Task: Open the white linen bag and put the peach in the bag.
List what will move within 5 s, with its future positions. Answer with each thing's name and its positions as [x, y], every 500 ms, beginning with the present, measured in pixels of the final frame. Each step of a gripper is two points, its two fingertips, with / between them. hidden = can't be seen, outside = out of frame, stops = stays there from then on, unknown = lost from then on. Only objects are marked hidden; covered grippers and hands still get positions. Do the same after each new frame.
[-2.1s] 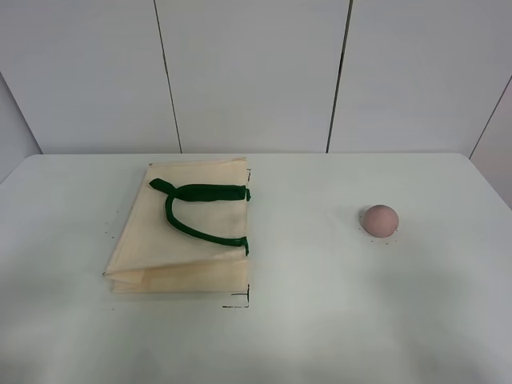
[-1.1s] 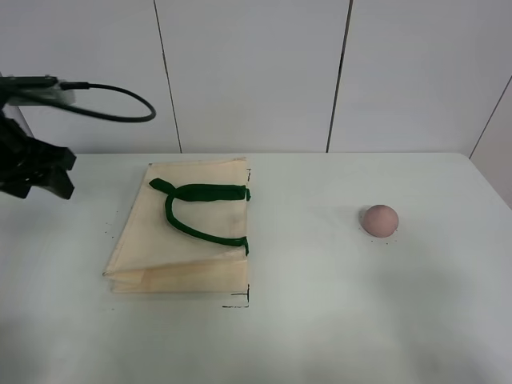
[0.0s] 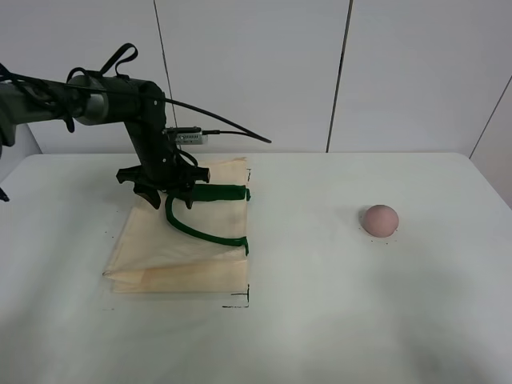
white linen bag with green handles: [186, 227] [186, 227] [184, 227] [180, 226] [180, 216] [192, 204] [202, 196] stops
pink peach: [380, 221] [380, 221] [380, 221] [380, 221] [380, 221] [380, 221] [380, 221] [380, 221] [380, 221] [365, 209] [312, 165]
left gripper: [157, 209]/[190, 209] [158, 220]/[190, 220] [170, 223]/[180, 223] [166, 178]/[171, 178] [169, 96]/[174, 96] [167, 62]/[172, 62] [165, 51]/[170, 51] stops
right gripper: outside outside outside outside outside outside outside outside [355, 224]/[399, 218] [344, 215]/[383, 209] [297, 170]/[330, 163]

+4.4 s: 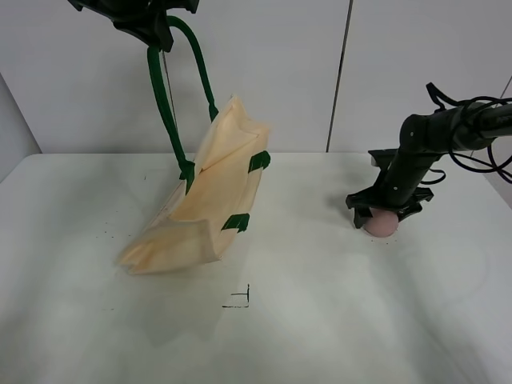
pink peach: [380, 221] [327, 178] [274, 134] [235, 157] [201, 198] [193, 208] stops
right gripper: [358, 228]/[398, 222] [310, 183]/[345, 176] [263, 138]/[293, 129] [219, 161]/[253, 153] [213, 180]/[255, 171] [277, 169]/[323, 163] [353, 159]/[402, 154] [391, 176]/[450, 173] [439, 217]/[497, 214] outside outside

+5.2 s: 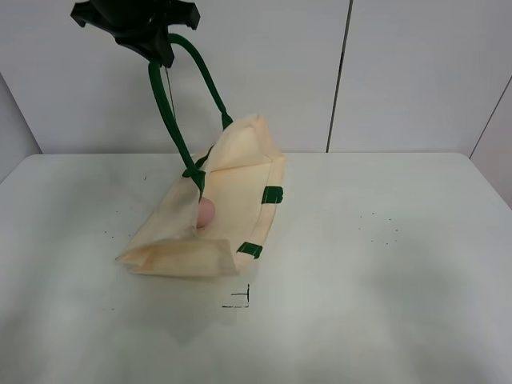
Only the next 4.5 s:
white linen bag with green handles: [211, 207] [214, 223] [213, 226] stops
left gripper: [165, 66]/[170, 67] [190, 135]/[195, 136] [169, 163]/[182, 163] [110, 161]/[140, 161] [69, 174]/[106, 173] [30, 216]/[73, 215] [0, 314]/[9, 313] outside outside outside

